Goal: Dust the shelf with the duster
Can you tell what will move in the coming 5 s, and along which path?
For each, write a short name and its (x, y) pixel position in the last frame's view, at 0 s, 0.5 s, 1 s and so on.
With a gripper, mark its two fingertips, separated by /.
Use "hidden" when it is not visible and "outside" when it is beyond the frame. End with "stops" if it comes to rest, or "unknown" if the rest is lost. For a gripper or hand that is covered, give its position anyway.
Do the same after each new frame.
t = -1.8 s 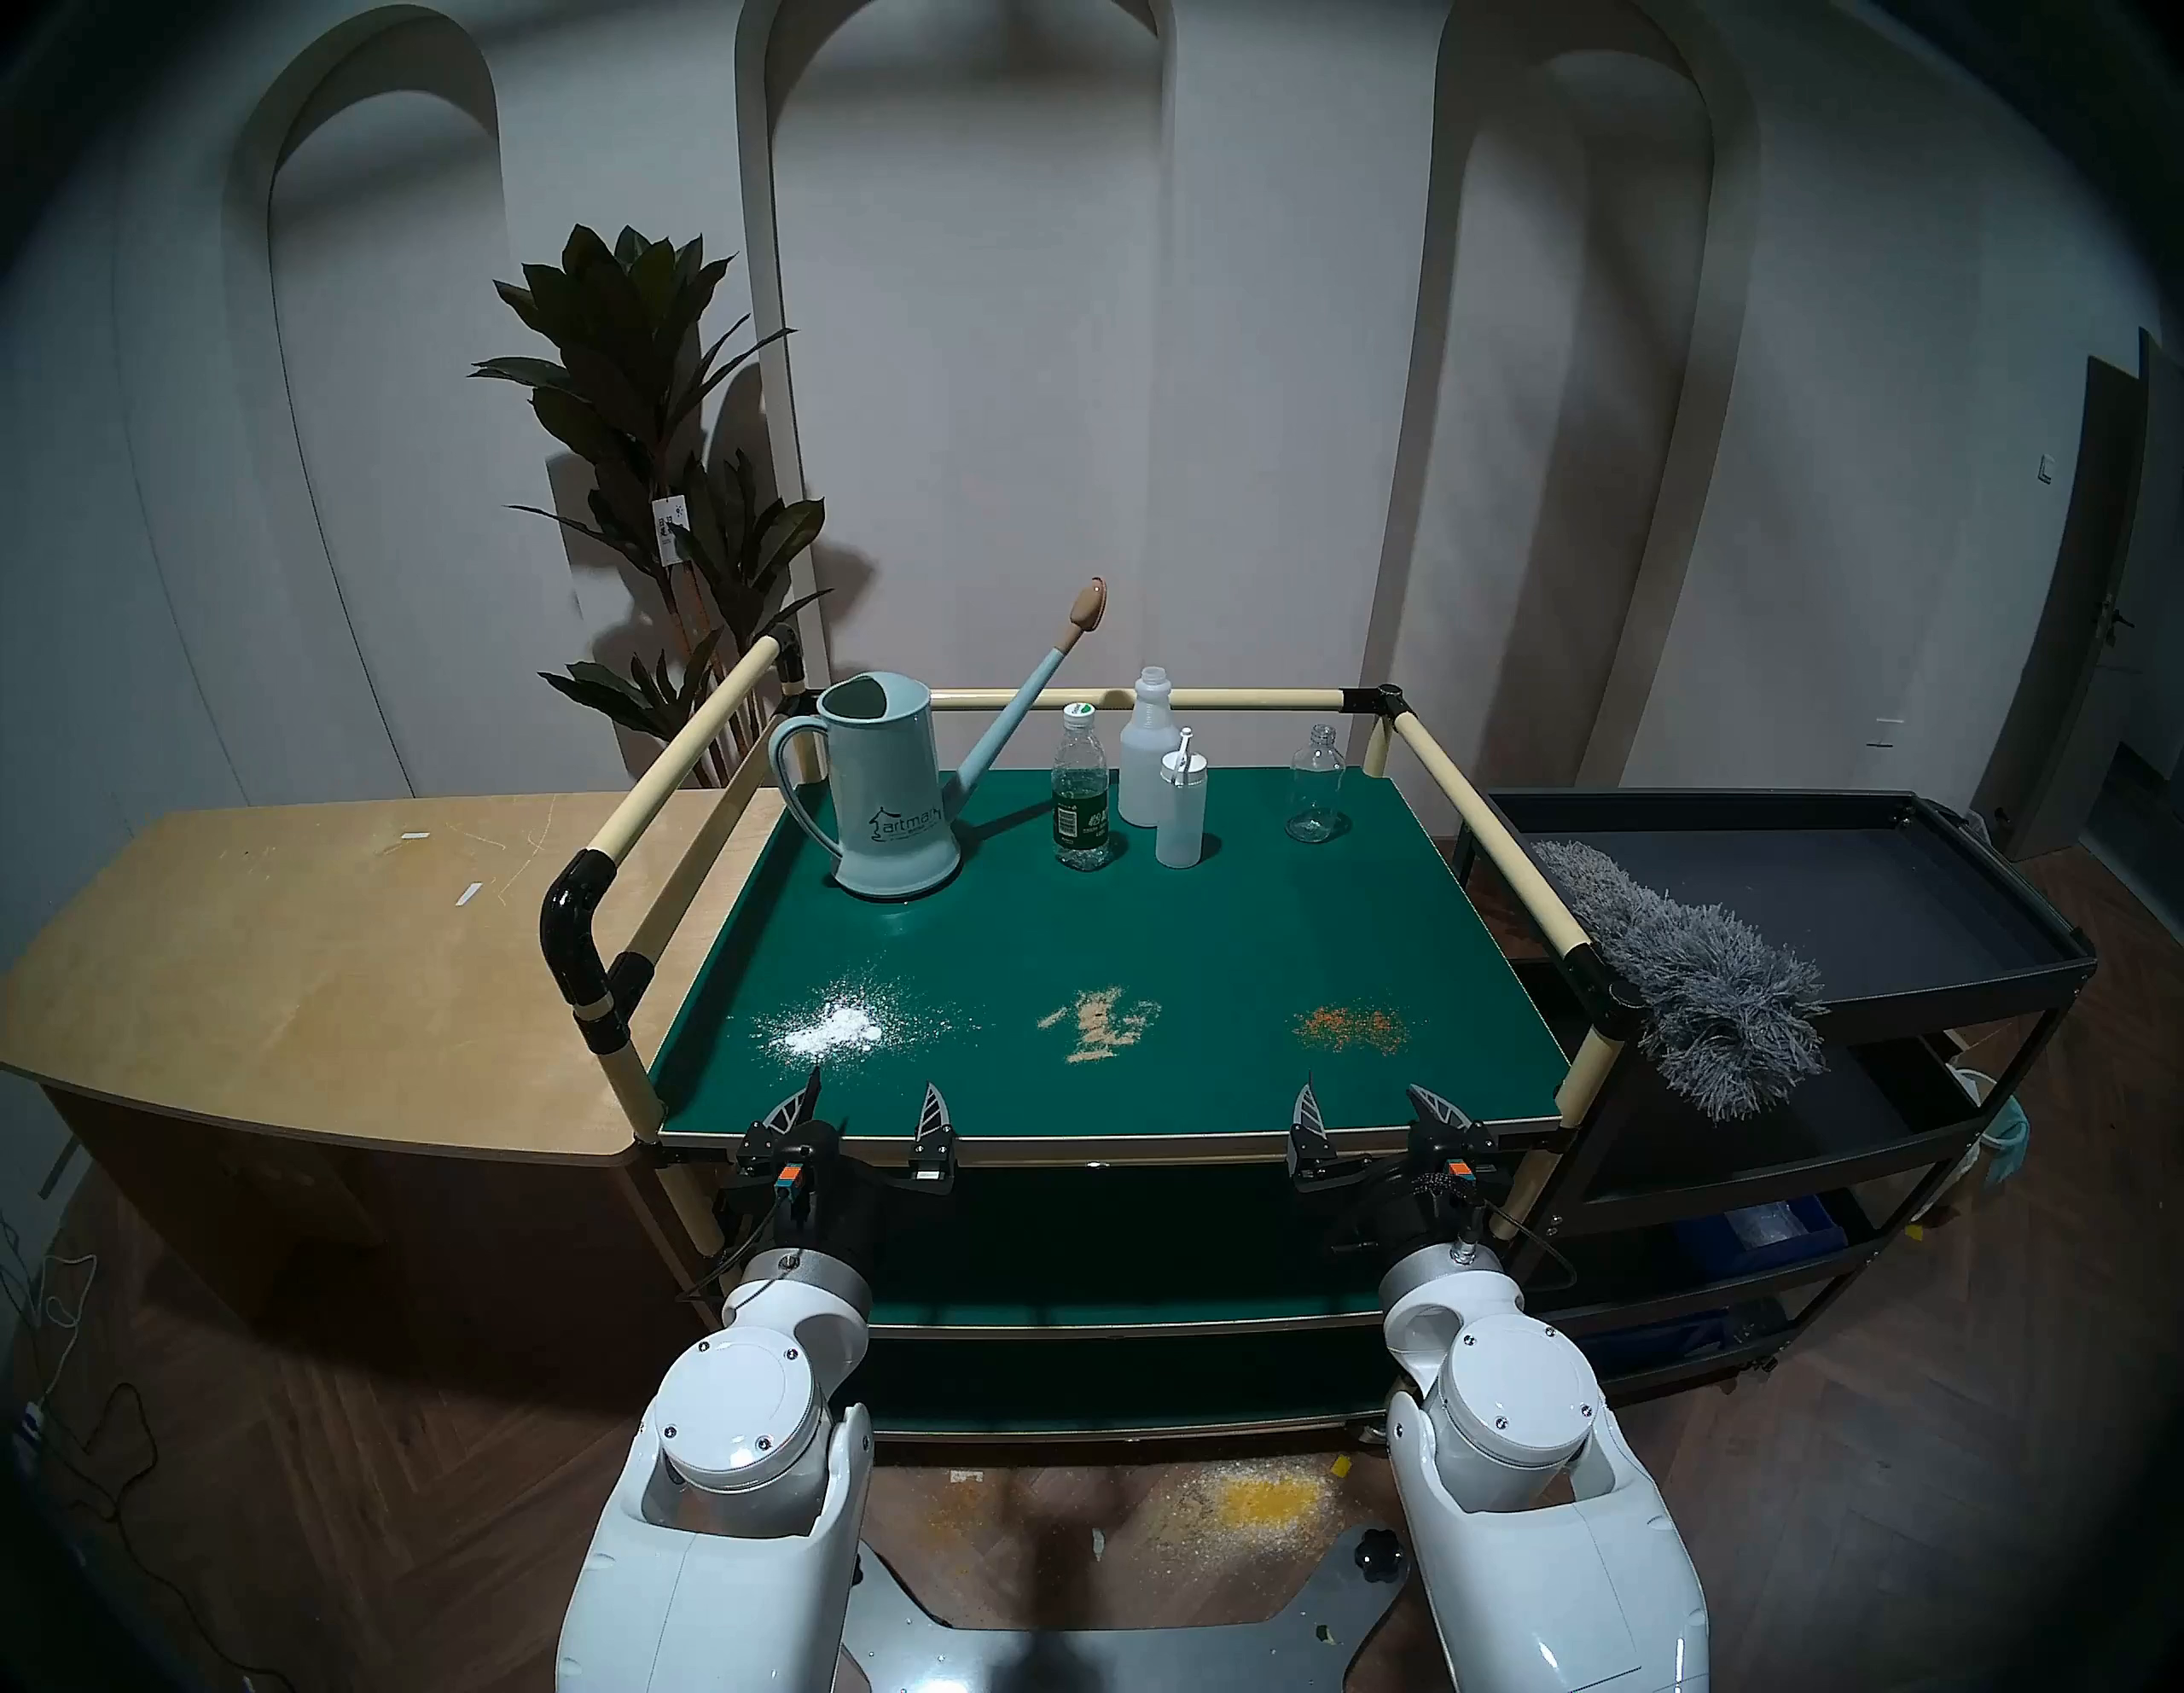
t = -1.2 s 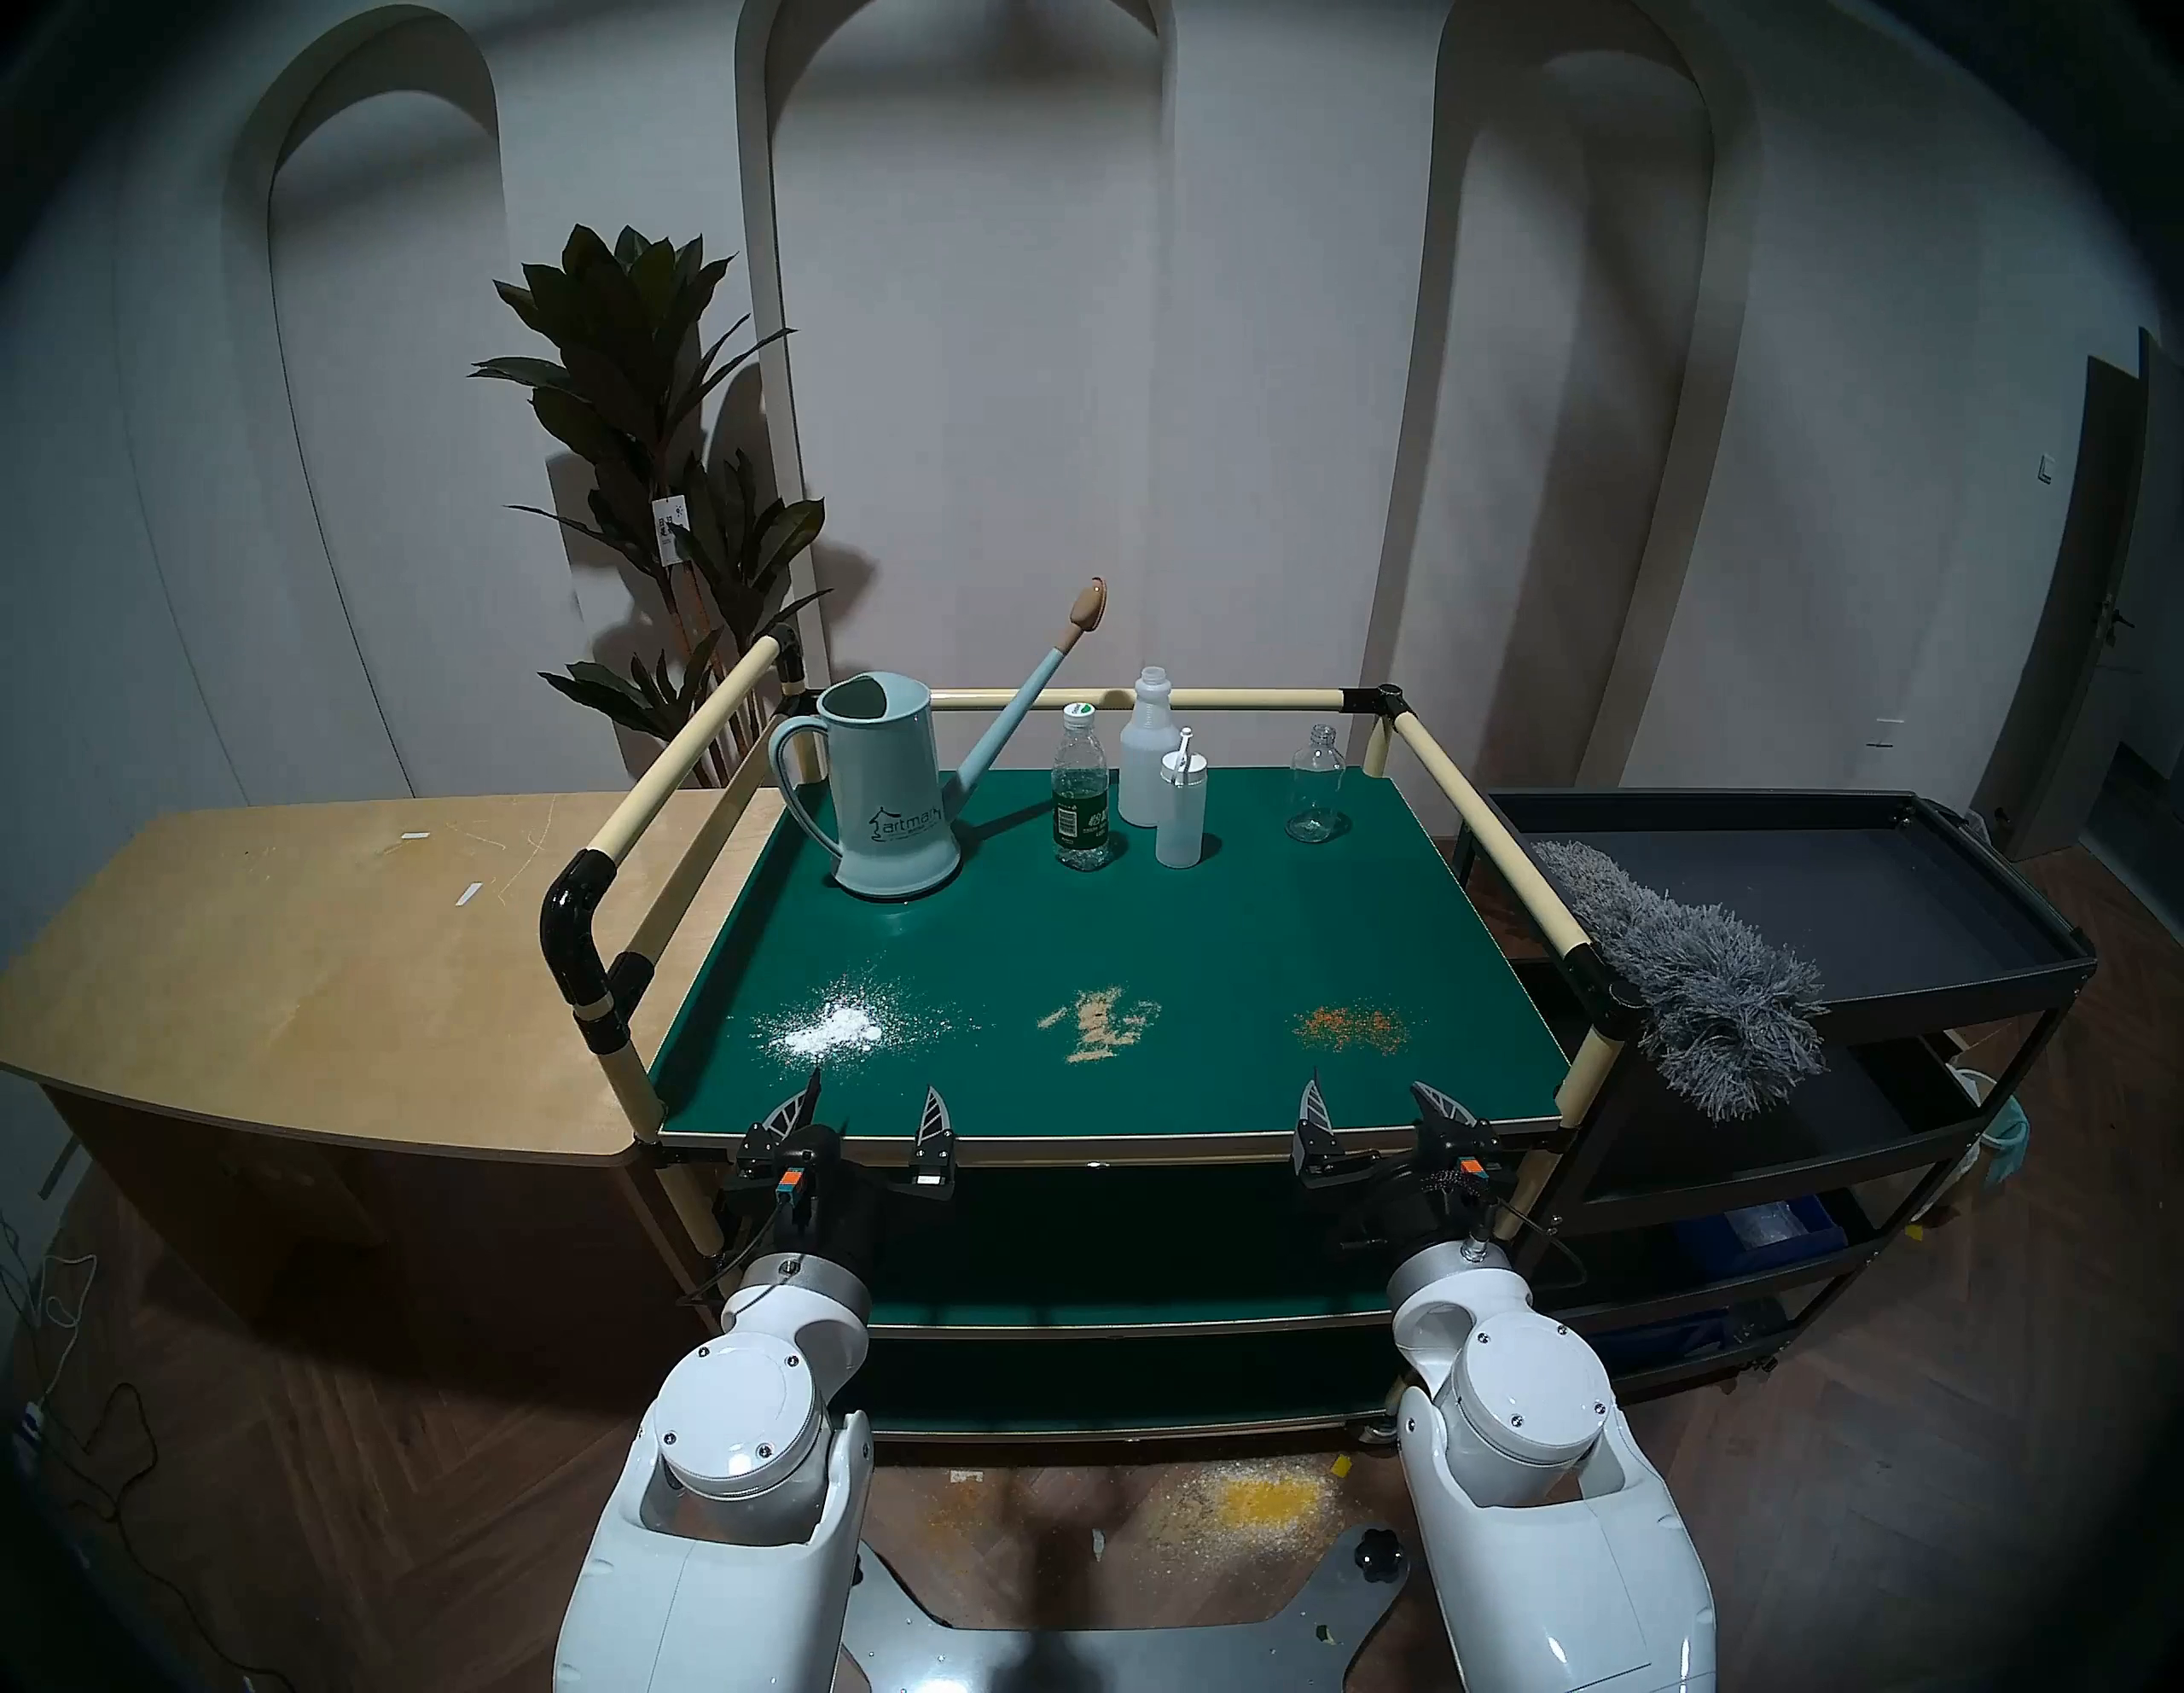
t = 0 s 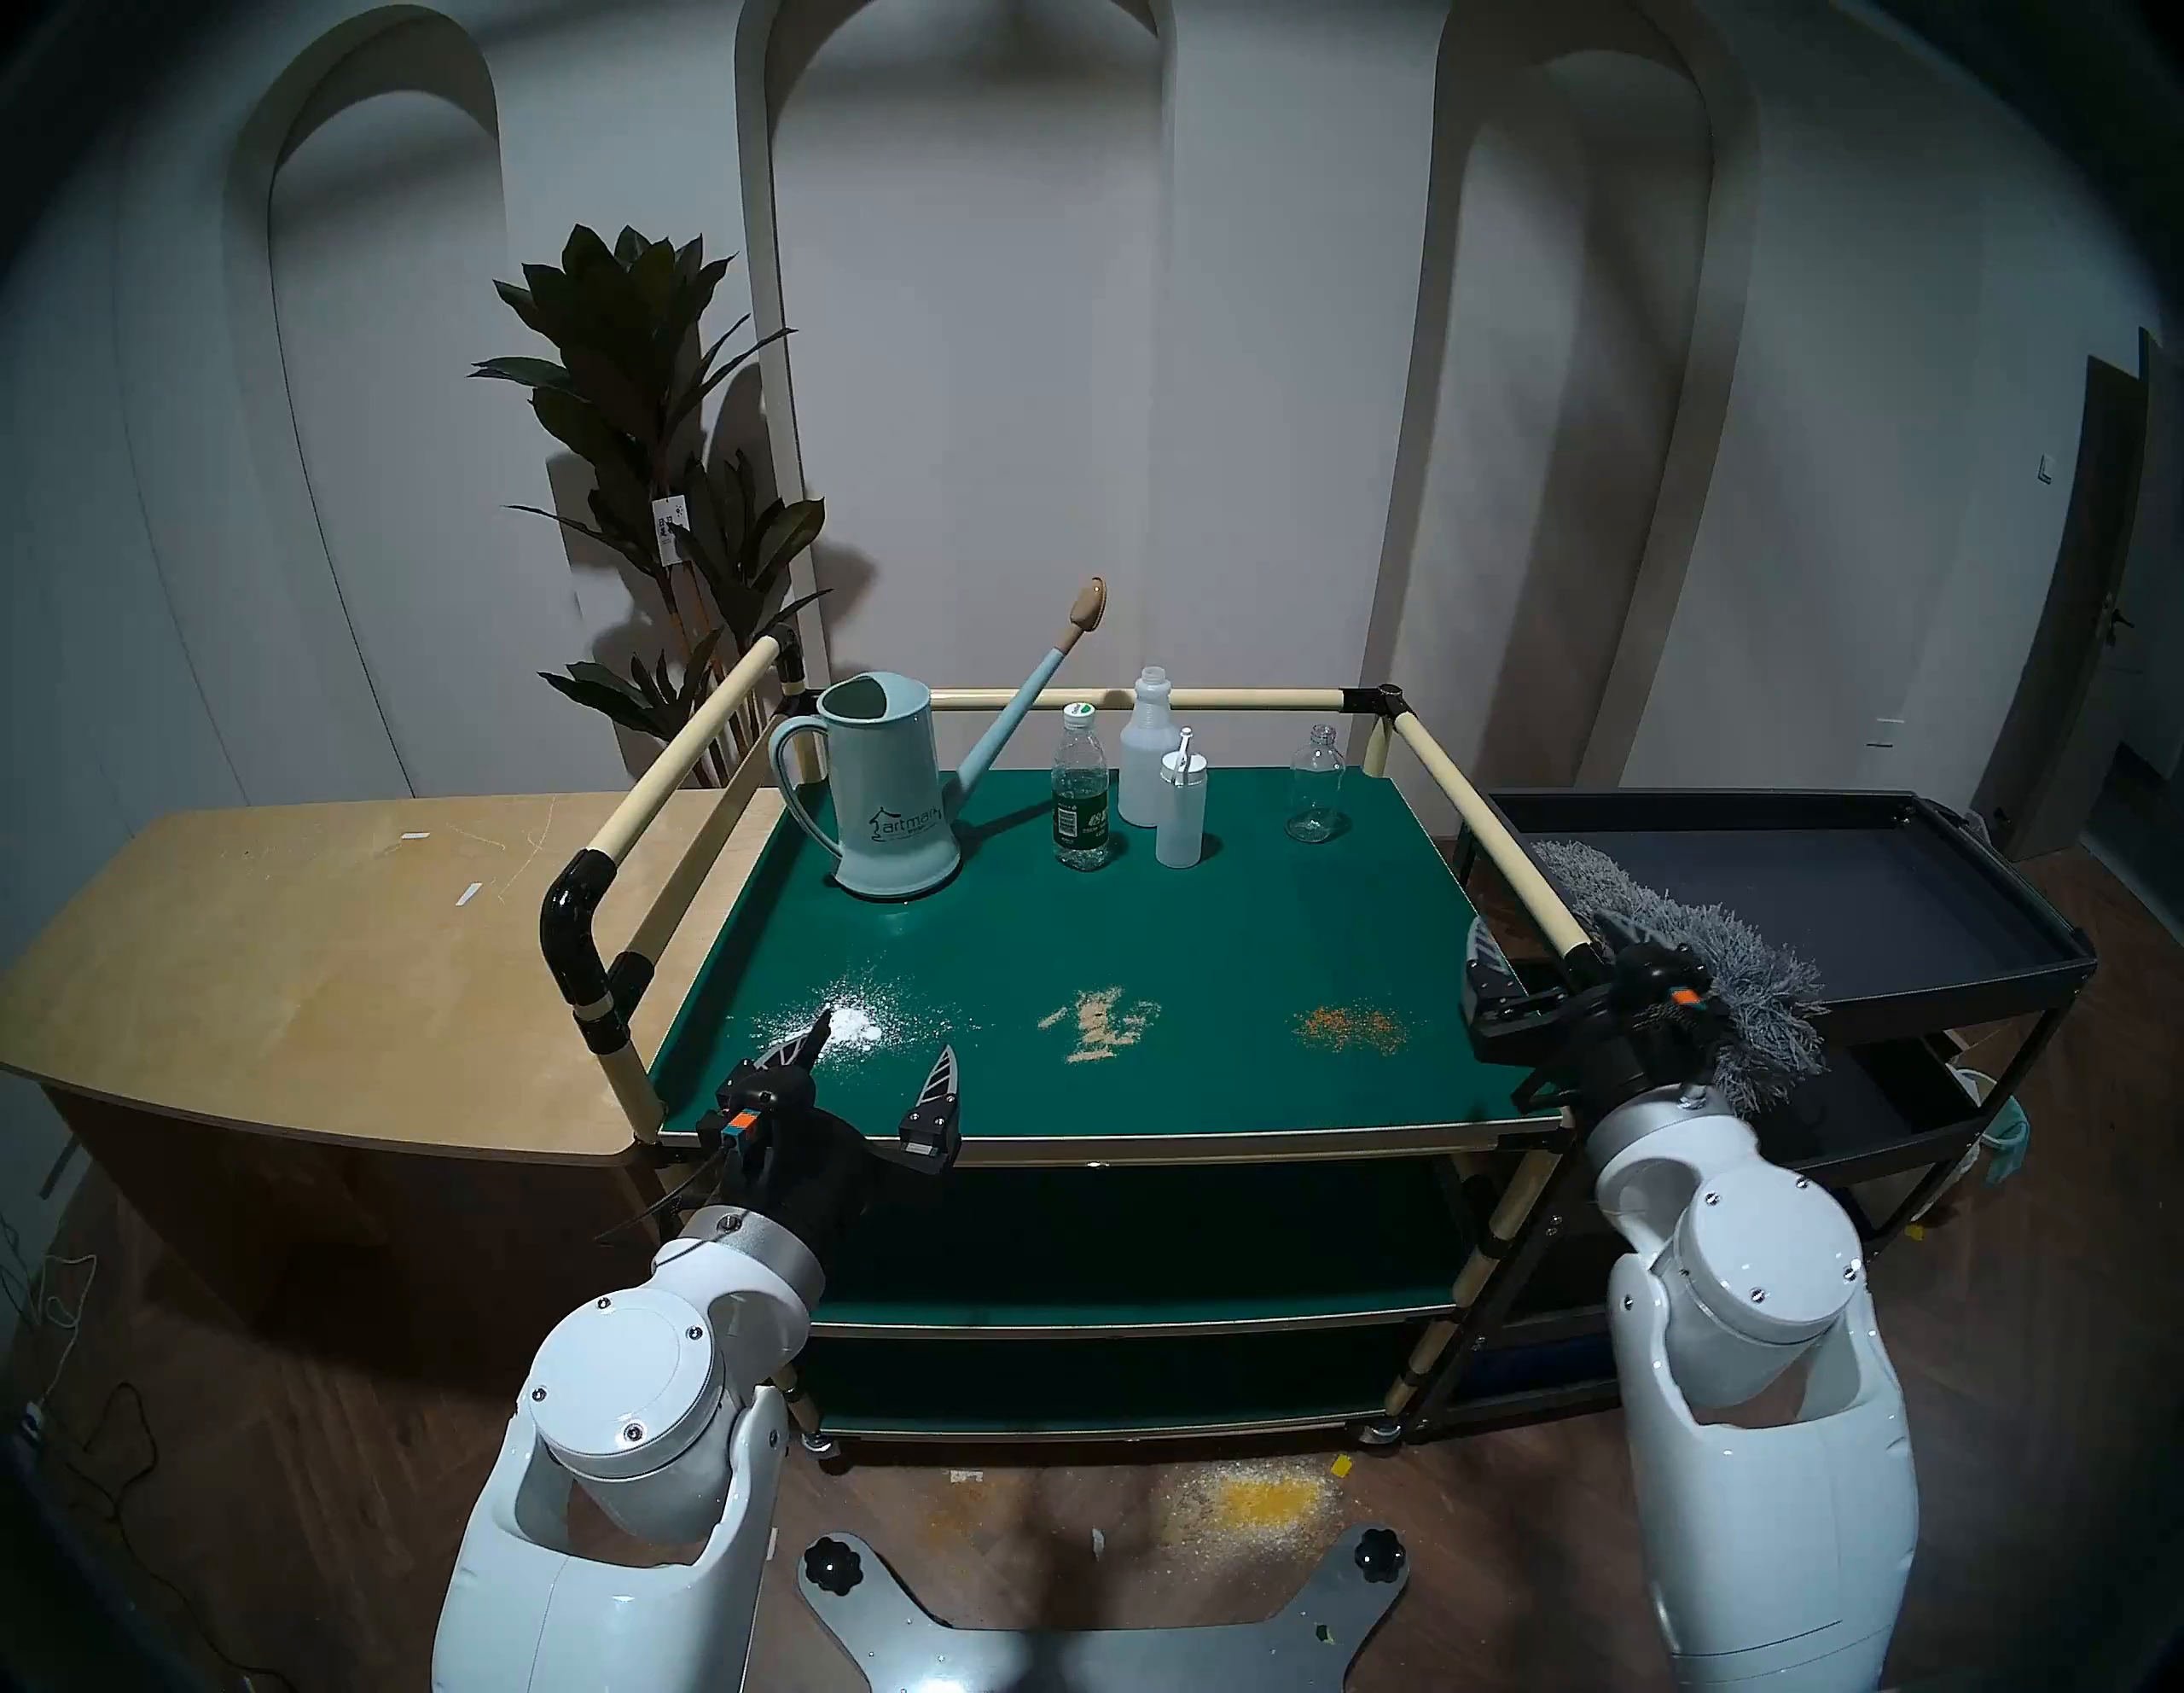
gray fluffy duster: (1693, 976) (1693, 976) (1693, 976) (1693, 976) (1693, 976) (1690, 976) (1681, 976) (1676, 979) (1669, 980) (1665, 973) (1658, 929)
robot's left gripper: (828, 1036)/(939, 1053) (854, 1026)/(962, 1048) (881, 1017)/(985, 1039) (887, 996)/(991, 1014) (890, 990)/(995, 1005) (895, 989)/(1001, 1002) (872, 988)/(978, 998) (858, 993)/(963, 1004) stops
robot's right gripper: (1588, 903)/(1473, 913) (1764, 877)/(1645, 880) (1808, 943)/(1707, 945) (1788, 947)/(1708, 947) (1736, 973)/(1671, 983) (1721, 988)/(1660, 1004) (1695, 982)/(1632, 998) (1701, 990)/(1629, 999) (1687, 999)/(1615, 1004) (1663, 1001)/(1650, 1002) (1688, 991)/(1679, 990)

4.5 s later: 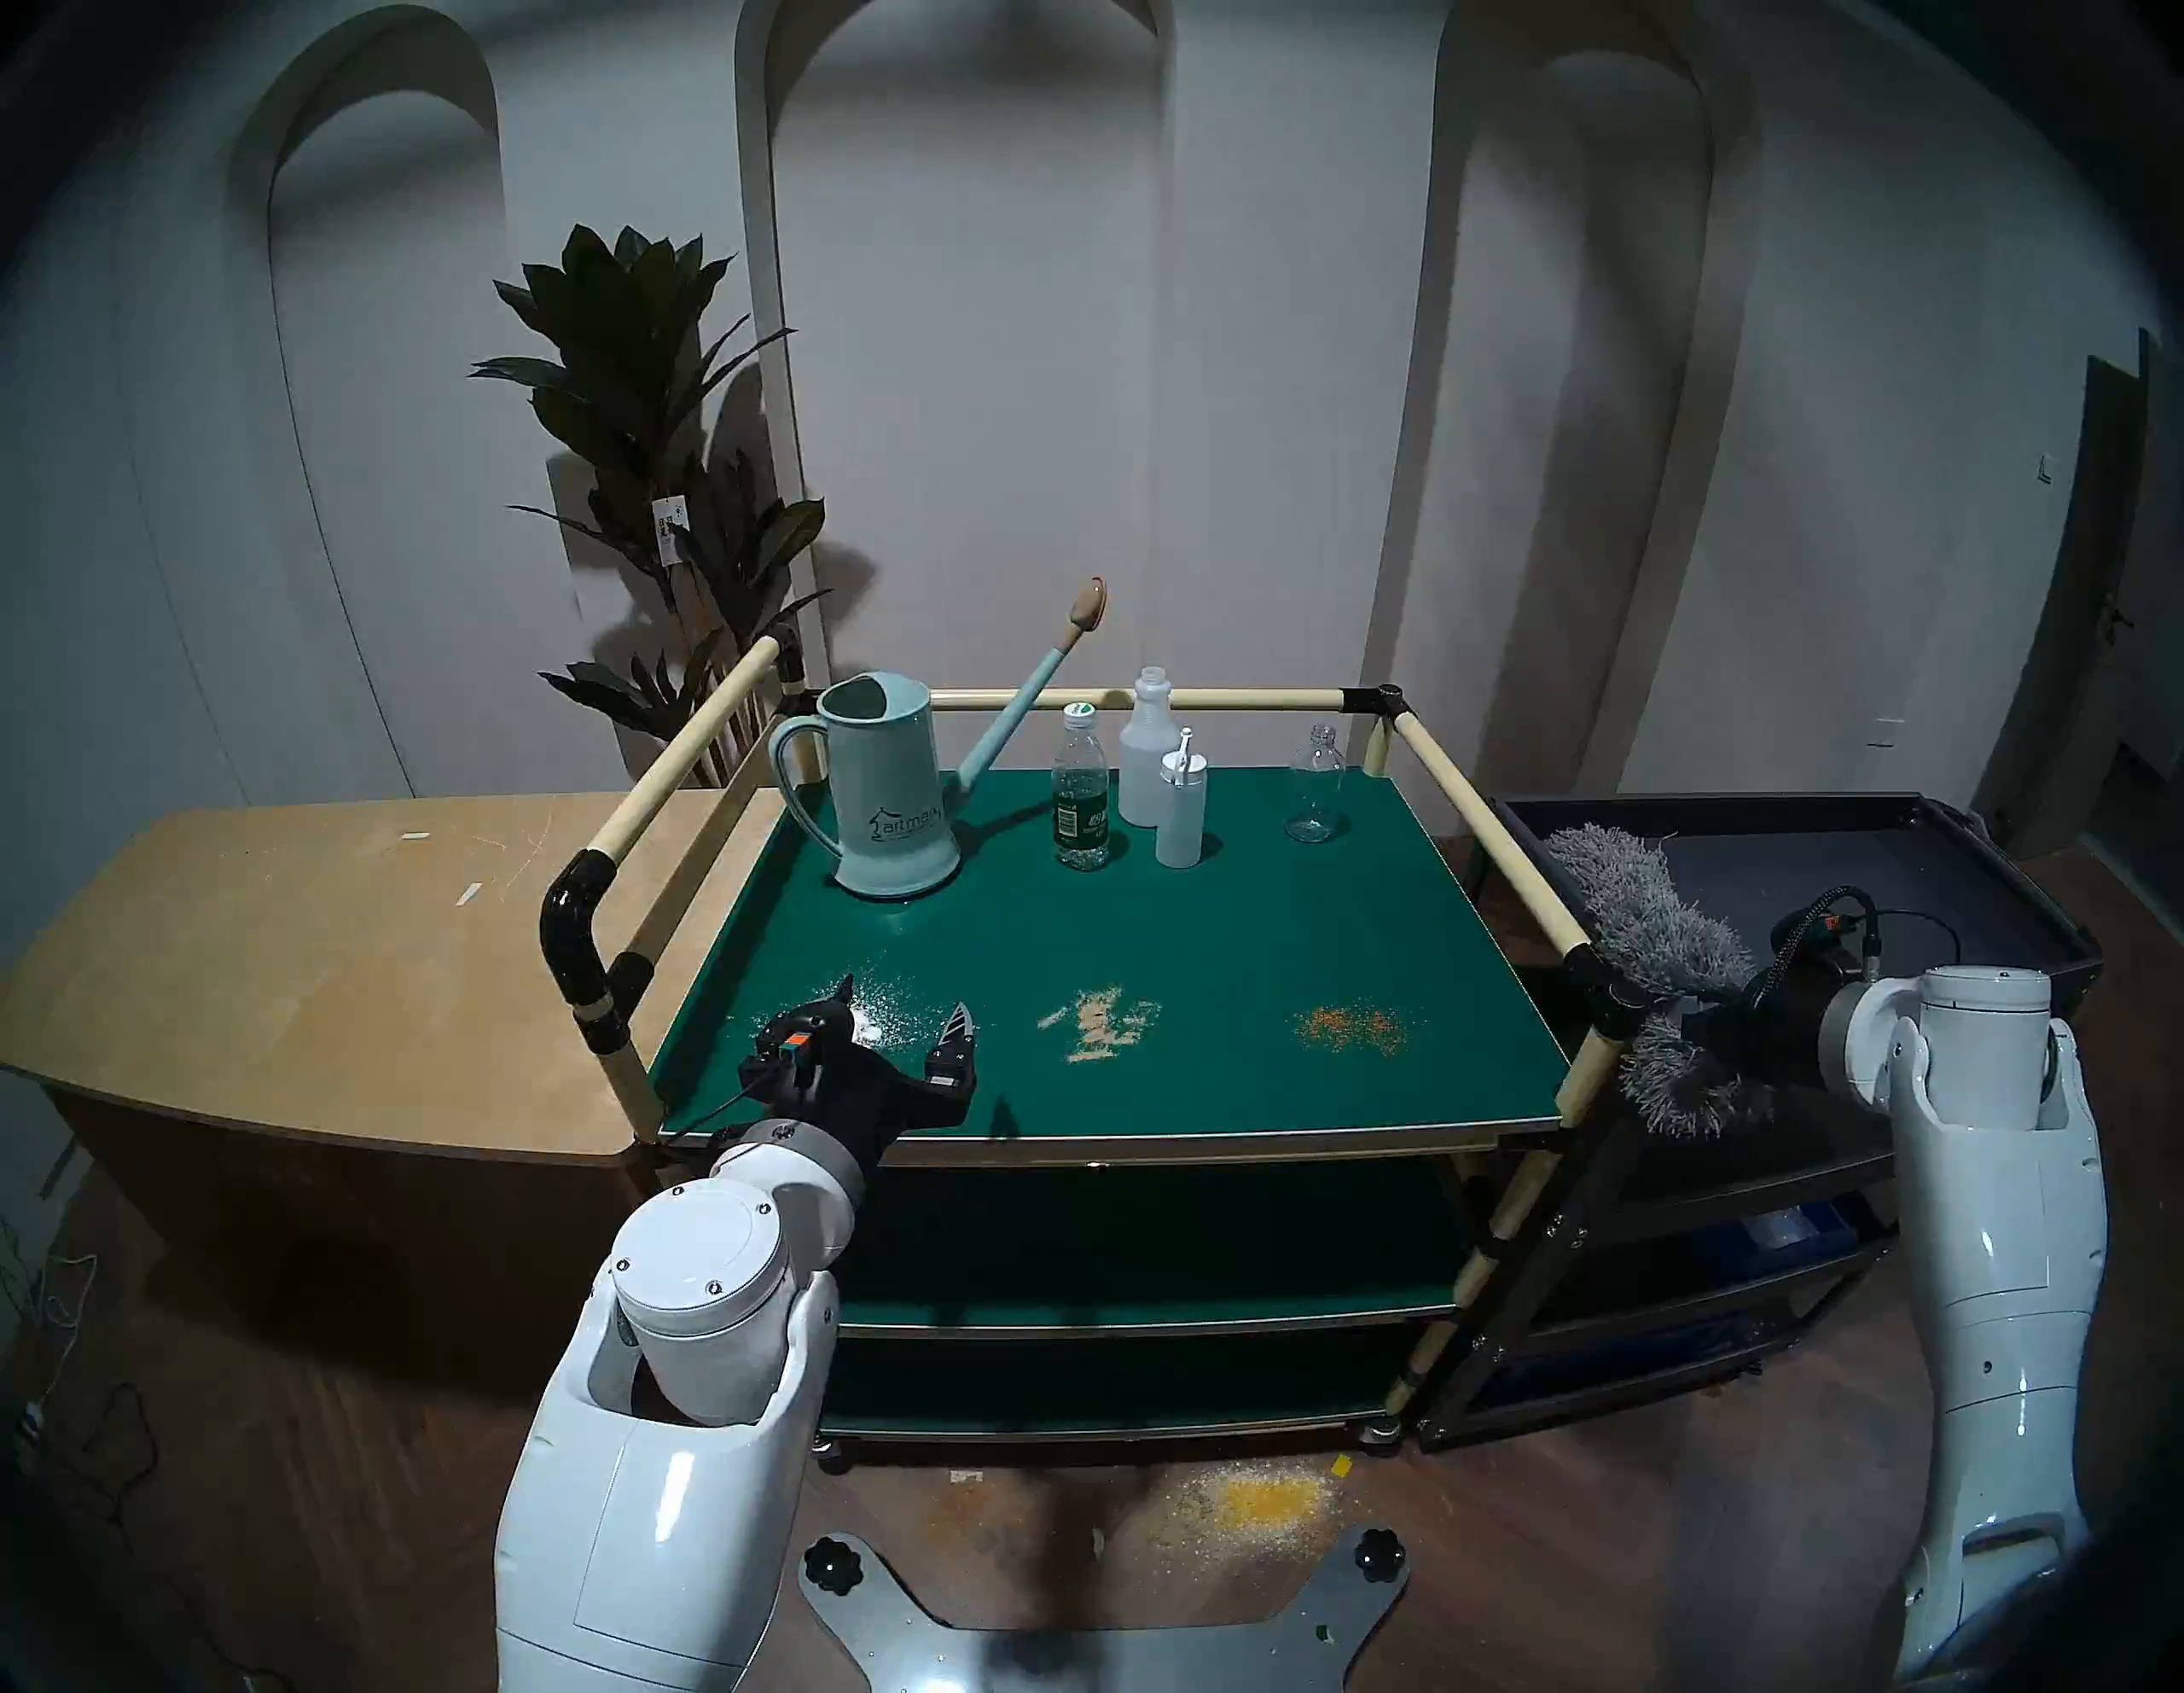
gray fluffy duster: (1665, 973) (1658, 929) (1651, 884) (1641, 843) (1566, 860) (1474, 952) (1459, 969) (1452, 991) stops
robot's left gripper: (847, 998)/(950, 1010) (855, 999)/(958, 1011) (861, 998)/(964, 1008) (815, 983)/(922, 988) (767, 992)/(877, 992) (727, 1009)/(839, 1003) (698, 1014)/(811, 1004) (702, 1012)/(814, 1003) (719, 1016)/(829, 1009) (694, 1020)/(807, 1010) (656, 1041)/(771, 1024)
robot's right gripper: (1663, 1001)/(1650, 1002) (1688, 991)/(1679, 990) (1711, 929)/(1704, 929) (1657, 874)/(1651, 874) (1579, 895)/(1572, 896) (1485, 988)/(1478, 990) (1453, 1037)/(1445, 1040) (1473, 1033)/(1465, 1036) (1472, 1057)/(1465, 1059) stops

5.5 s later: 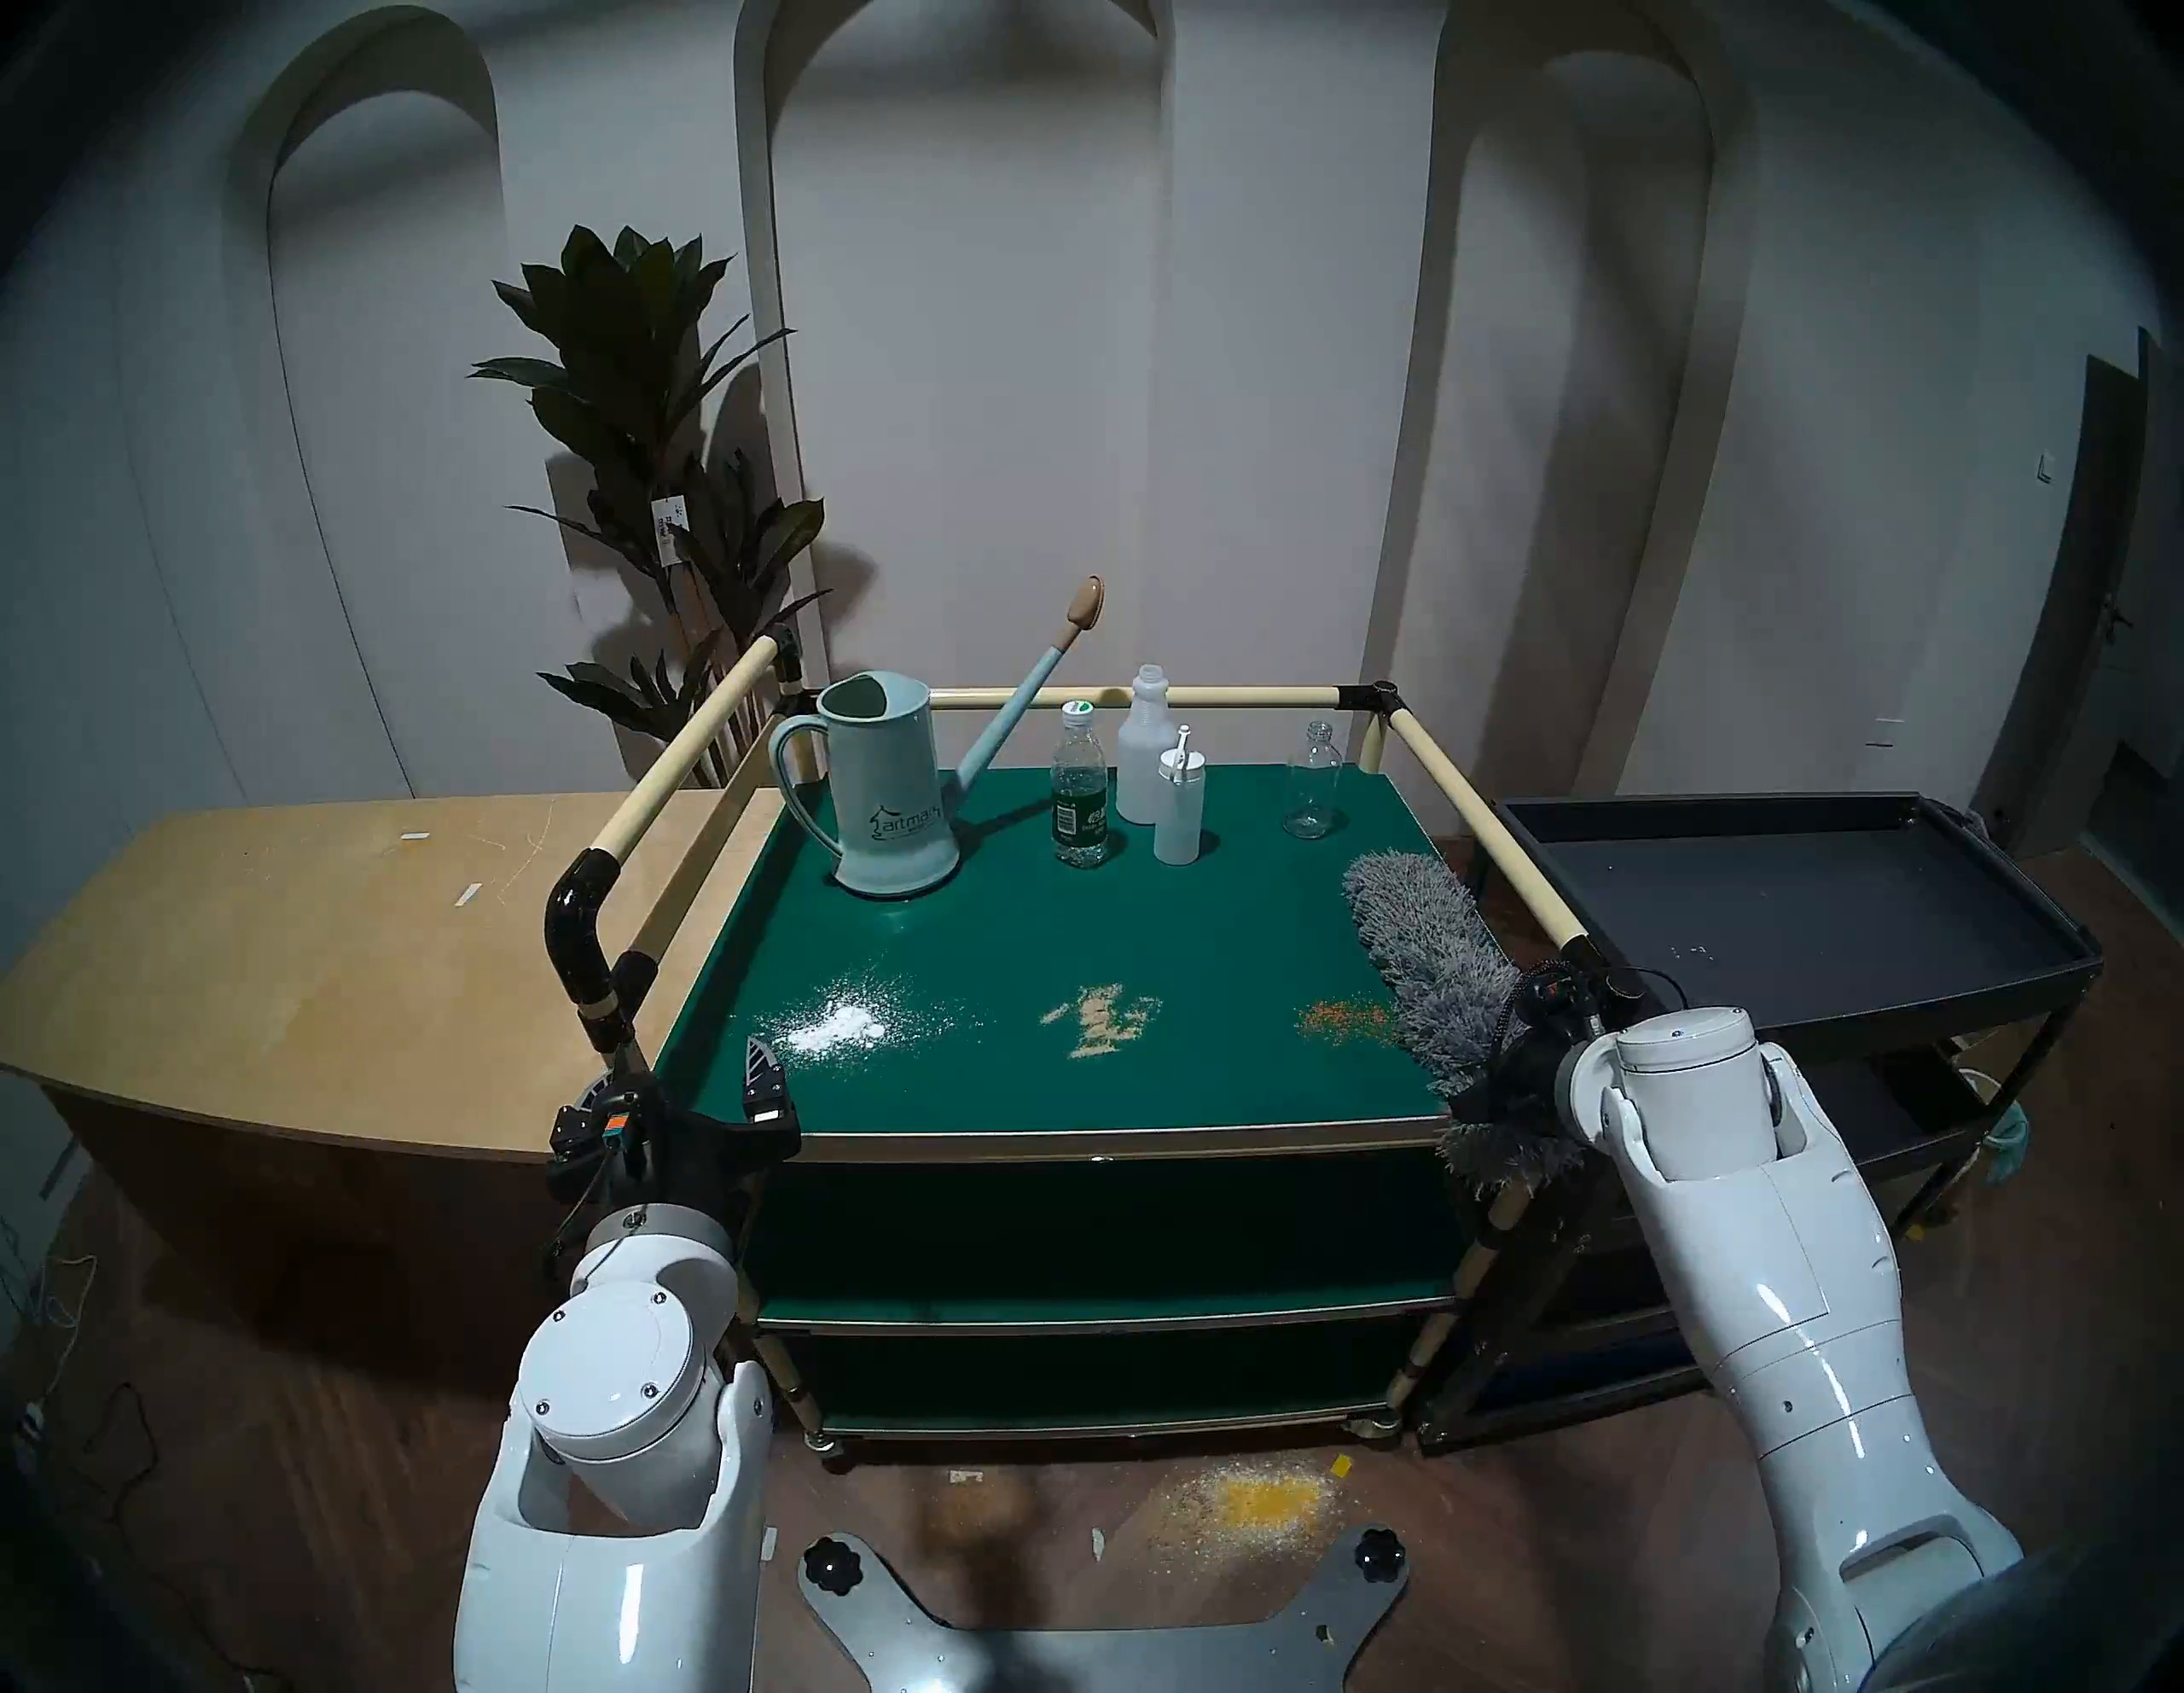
gray fluffy duster: (1447, 1003) (1335, 1040) (1265, 1059) (1218, 1057) (1157, 1049) (1091, 1034) (1036, 1021) (983, 1013) (928, 1011) (890, 1041) (903, 1108)
robot's left gripper: (622, 1070)/(737, 1047) (613, 1080)/(729, 1054) (618, 1077)/(733, 1051) (564, 1106)/(682, 1071) (510, 1143)/(630, 1098) (455, 1189)/(576, 1134) (429, 1240)/(547, 1174) (405, 1282)/(522, 1210) (373, 1320)/(484, 1242) (357, 1357)/(460, 1273) (367, 1380)/(468, 1292)
robot's right gripper: (1463, 1066)/(1456, 1069) (1309, 1096)/(1303, 1098) (1295, 1110)/(1290, 1113) (1247, 1114)/(1243, 1117) (1196, 1108)/(1191, 1111) (1135, 1096)/(1131, 1100) (1077, 1073)/(1072, 1077) (1030, 1067)/(1027, 1071) (980, 1067)/(976, 1071) (935, 1083)/(932, 1088) (939, 1116)/(937, 1122)

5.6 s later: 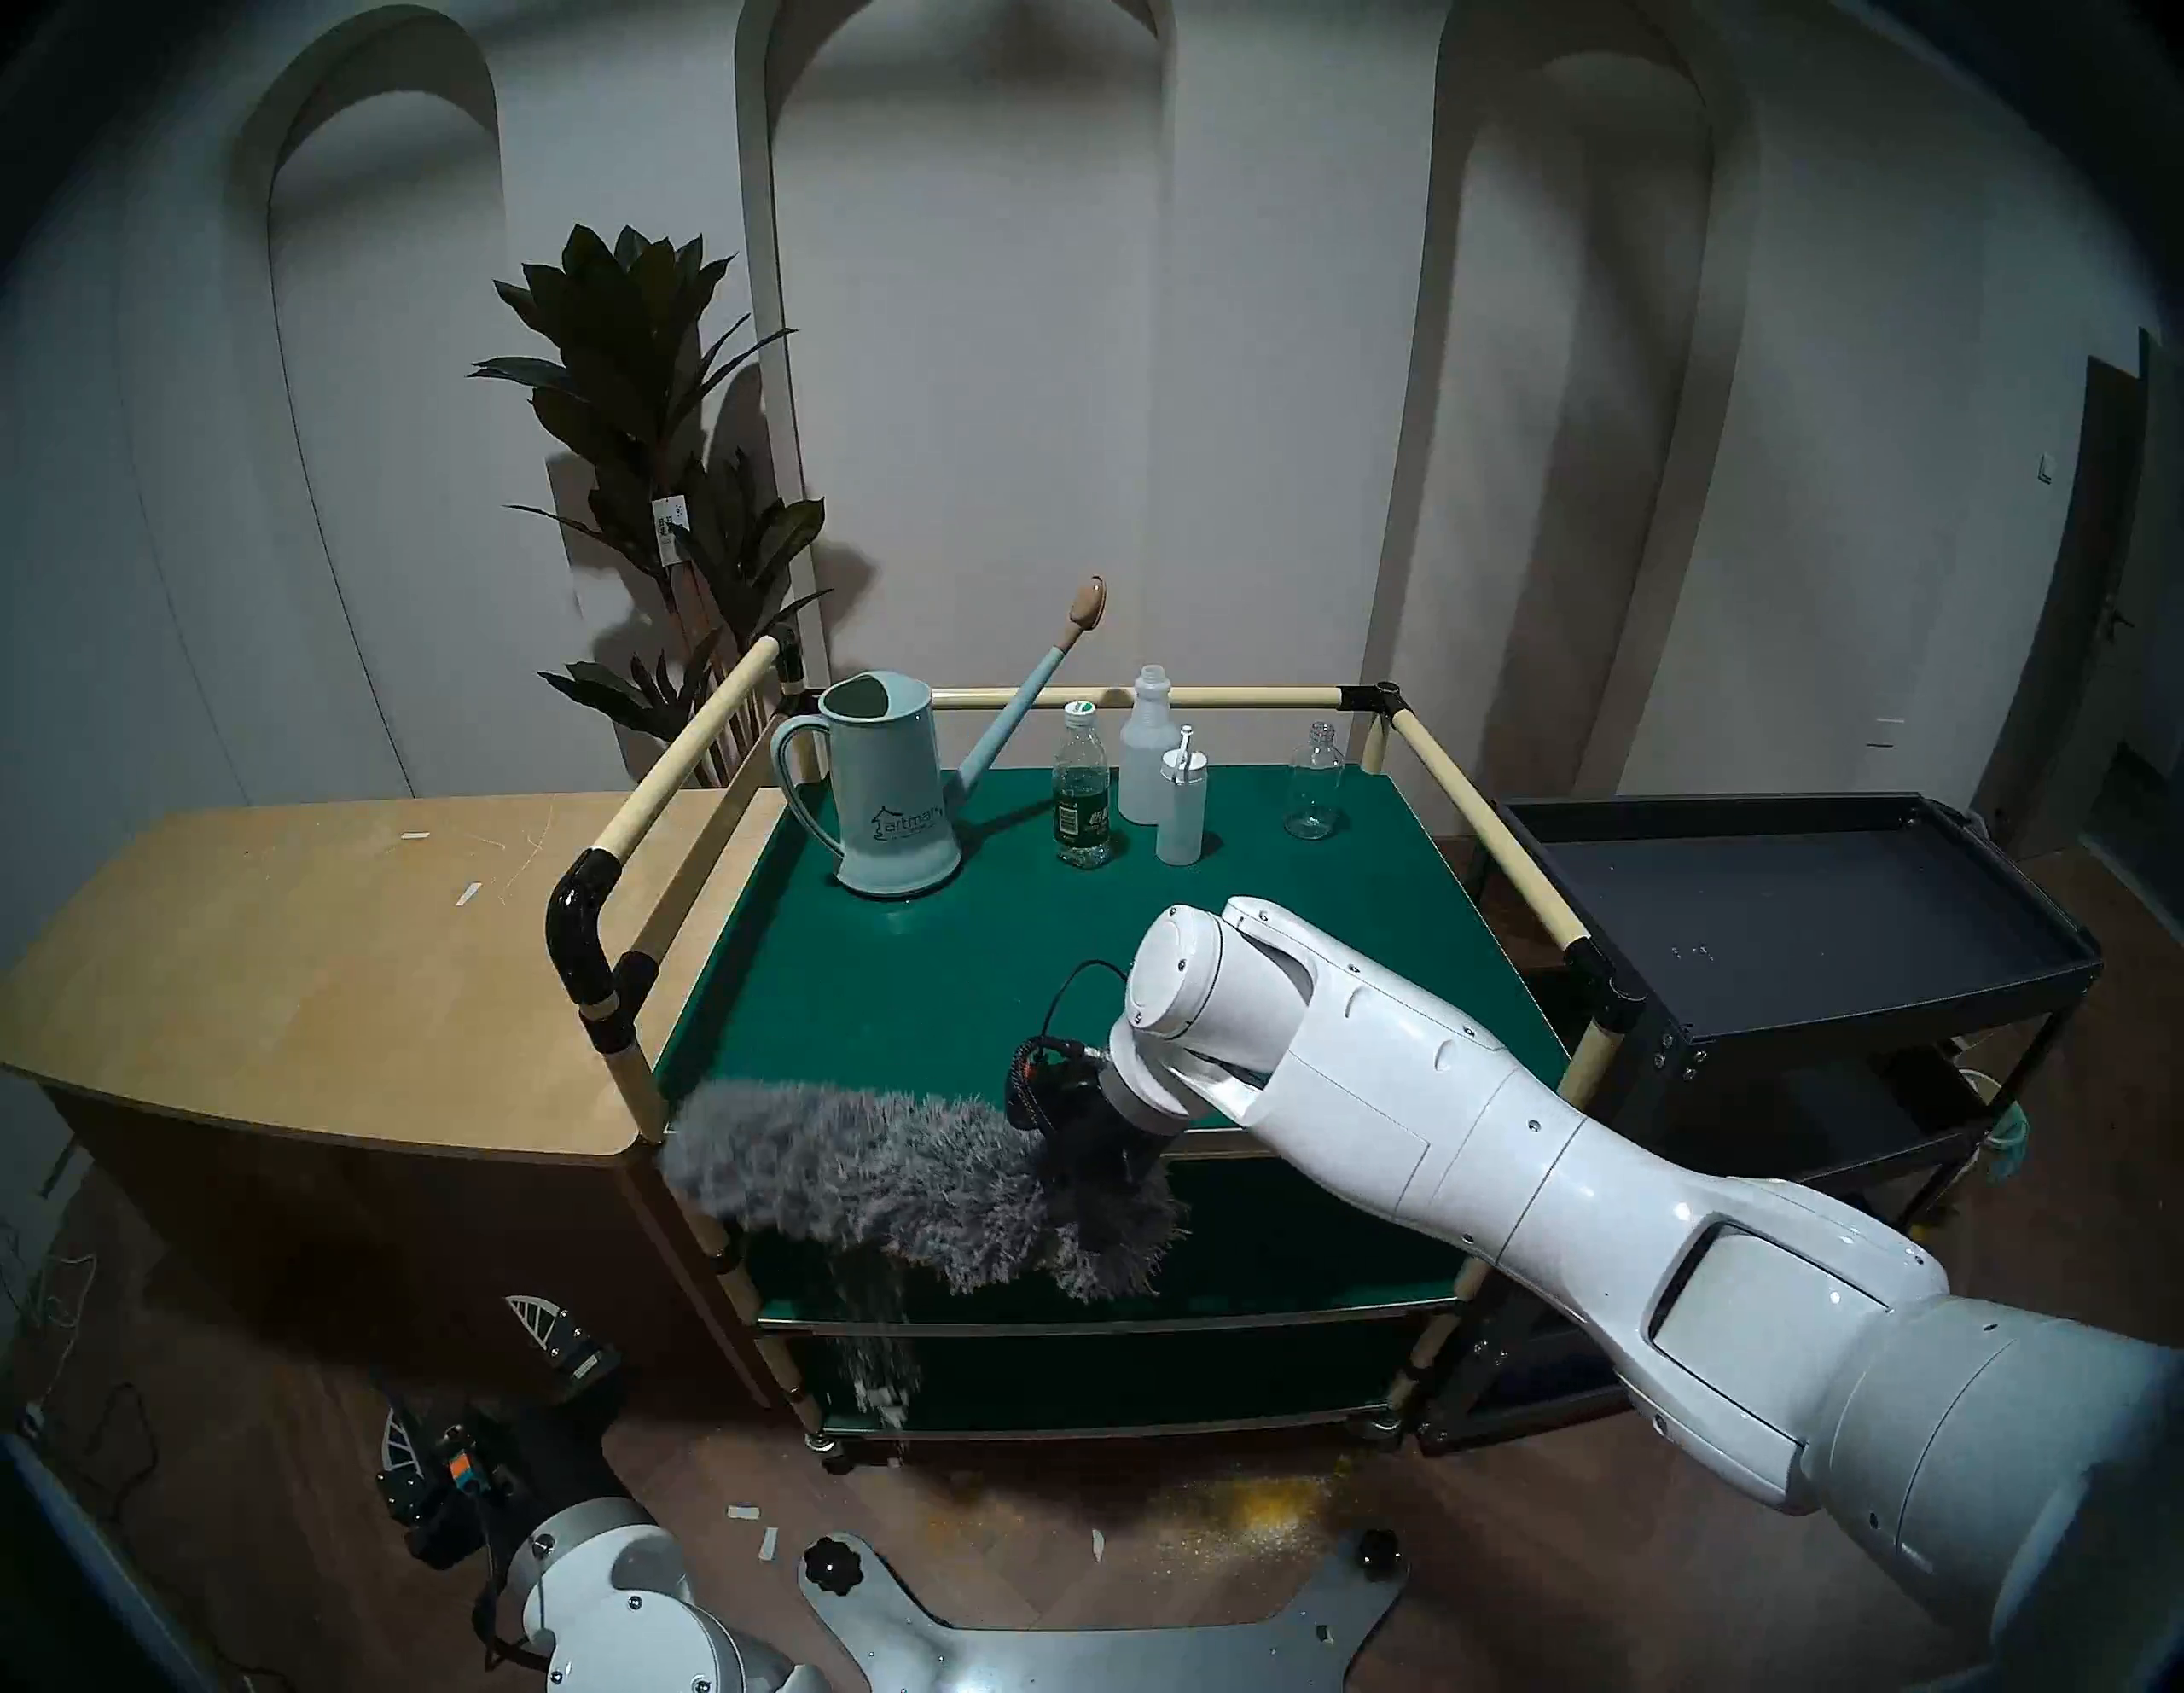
gray fluffy duster: (918, 1188) (1010, 1253) (1141, 1170) (1272, 1087) (1403, 1003) (1372, 1065) (1246, 1089) (1126, 1099) (1005, 1156) (901, 1193) (924, 1128)
robot's left gripper: (393, 1405)/(495, 1315) (425, 1401)/(532, 1311) (452, 1309)/(571, 1230) (534, 1179)/(656, 1127) (605, 1108)/(720, 1074) (572, 1079)/(688, 1044) (471, 1137)/(592, 1087) (384, 1226)/(502, 1158) (323, 1285)/(432, 1207) (289, 1346)/(378, 1264) (308, 1330)/(405, 1248)
robot's right gripper: (1022, 1214)/(1021, 1221) (1107, 1260)/(1108, 1266) (1145, 1101)/(1144, 1106) (1306, 1045)/(1303, 1048) (1444, 1048)/(1441, 1050) (1405, 1124)/(1402, 1127) (1290, 1167)/(1287, 1170) (1184, 1174)/(1182, 1178) (1092, 1186)/(1090, 1190) (993, 1276)/(993, 1282) (1019, 1178)/(1018, 1183)

